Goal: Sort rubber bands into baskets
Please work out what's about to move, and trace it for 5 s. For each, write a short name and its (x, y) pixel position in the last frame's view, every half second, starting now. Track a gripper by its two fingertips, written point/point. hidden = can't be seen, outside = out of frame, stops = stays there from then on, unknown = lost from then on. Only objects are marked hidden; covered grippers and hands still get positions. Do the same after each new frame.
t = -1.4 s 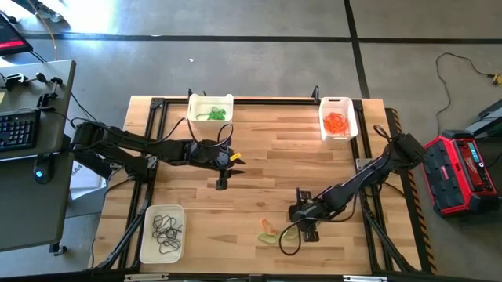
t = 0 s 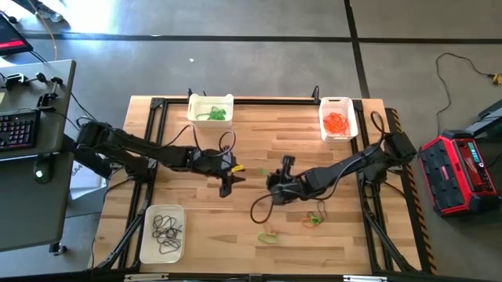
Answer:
green rubber band: (263, 172) hidden hidden hidden (217, 112) (218, 113) (218, 114) hidden hidden hidden hidden
robot's left gripper: (245, 170)/(246, 178) (256, 174)/(257, 184) (255, 173)/(255, 173) (235, 140)/(235, 140) (215, 112)/(215, 112) (213, 116)/(213, 116) (214, 112)/(218, 116) (227, 119)/(230, 125) (245, 129)/(247, 136) stops
robot's right gripper: (271, 176)/(271, 176) (263, 172)/(263, 172) (262, 173)/(262, 172) (262, 173)/(265, 163) (262, 172)/(266, 162) (262, 170)/(266, 160) (262, 170)/(266, 160) (269, 200)/(269, 191) (266, 217)/(265, 209) (265, 222)/(264, 218) (270, 212)/(270, 212)

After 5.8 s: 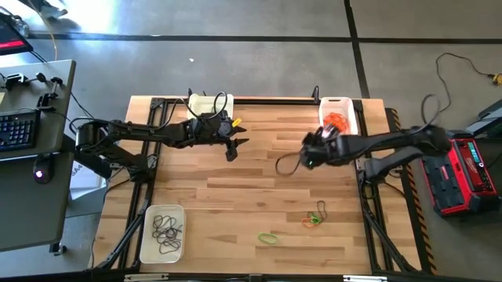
robot's right gripper: (309, 143)/(309, 143) (340, 118)/(340, 118) (346, 111)/(346, 111) (339, 119)/(342, 117) (320, 142)/(326, 136) (320, 199)/(322, 191) (315, 216)/(317, 209) (316, 217)/(318, 211) (314, 220)/(317, 212) (316, 220)/(318, 213) (316, 219)/(316, 219)

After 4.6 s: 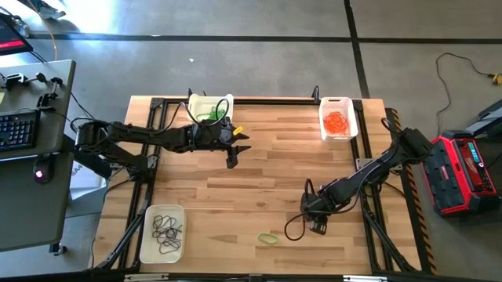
robot's left gripper: (249, 138)/(251, 146) (249, 138)/(251, 146) (249, 138)/(251, 146) (249, 138)/(251, 146) (249, 138)/(251, 147) (249, 138)/(251, 147) (249, 139)/(251, 147) (249, 139)/(251, 147) (249, 139)/(251, 147) (249, 141)/(251, 149) (250, 158)/(250, 166)
robot's right gripper: (316, 220)/(318, 214) (315, 220)/(315, 219) (313, 220)/(313, 218) (314, 219)/(315, 214) (313, 220)/(314, 215) (312, 221)/(312, 220) (307, 213)/(307, 213) (277, 185)/(277, 185) (279, 185)/(280, 178) (279, 188)/(281, 181) (273, 182)/(273, 182)

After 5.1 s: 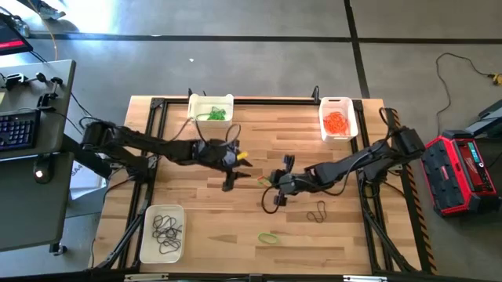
twisted green rubber band: (266, 182) (259, 178) (258, 176) (249, 160) (234, 133) (226, 122) (220, 114) hidden (219, 116) stops
robot's left gripper: (252, 165)/(251, 174) (259, 171)/(259, 182) (259, 171)/(259, 172) (253, 162)/(253, 162) (226, 126)/(226, 126) (214, 113)/(214, 113) (212, 113)/(216, 116) (226, 121)/(231, 129) (245, 148)/(247, 157) (246, 154)/(247, 163) (246, 154)/(247, 163)
robot's right gripper: (269, 179)/(269, 179) (260, 177)/(260, 177) (260, 176)/(260, 176) (261, 173)/(264, 164) (262, 172)/(265, 163) (261, 169)/(265, 160) (261, 169)/(265, 160) (260, 170)/(264, 161) (267, 181)/(270, 173) (270, 187)/(272, 179) (273, 180)/(273, 180)

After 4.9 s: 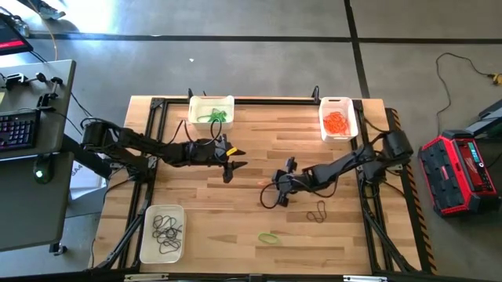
orange rubber band: (267, 183) (301, 143) hidden hidden hidden (335, 122) stops
black rubber band: (318, 212) (318, 212) (318, 212) (318, 212) (318, 212) (318, 212) (318, 212) hidden hidden hidden (255, 184)
robot's left gripper: (246, 154)/(247, 163) (245, 154)/(247, 163) (246, 154)/(247, 163) (247, 162)/(247, 171) (249, 171)/(249, 181) (248, 171)/(247, 181) (248, 171)/(247, 181) (248, 171)/(247, 181) (250, 169)/(250, 179) (251, 169)/(251, 182) (251, 176)/(250, 189)
robot's right gripper: (272, 184)/(272, 183) (302, 143)/(302, 143) (335, 116)/(335, 116) (345, 121)/(345, 121) (338, 114)/(347, 110) (311, 160)/(315, 151) (320, 206)/(322, 196) (321, 225)/(321, 216) (299, 211)/(299, 211) (266, 184)/(266, 184) (262, 180)/(262, 180)

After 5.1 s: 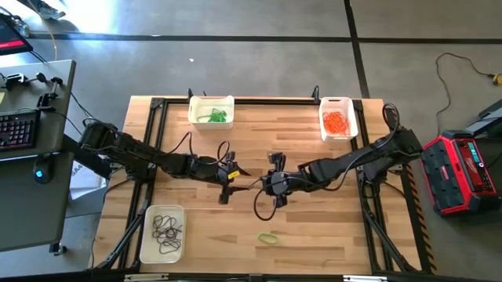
black rubber band: (254, 184) (256, 175) (253, 177) (248, 176) (243, 176) (214, 198) (179, 226) (177, 230) (171, 228) (169, 228) hidden
robot's left gripper: (251, 176)/(249, 189) (251, 168)/(251, 180) (251, 167)/(251, 179) (252, 179)/(252, 180) (249, 174)/(249, 174) (224, 186)/(224, 186) (190, 221)/(190, 221) (160, 232)/(160, 232) (143, 230)/(143, 230) (150, 232)/(150, 232) (162, 237)/(163, 242)
robot's right gripper: (262, 178)/(262, 178) (261, 178)/(261, 178) (261, 179)/(261, 179) (260, 179)/(260, 179) (258, 179)/(259, 168) (260, 178)/(261, 166) (260, 178)/(262, 166) (260, 178)/(262, 166) (260, 176)/(262, 164) (260, 176)/(262, 164) (267, 188)/(267, 176)

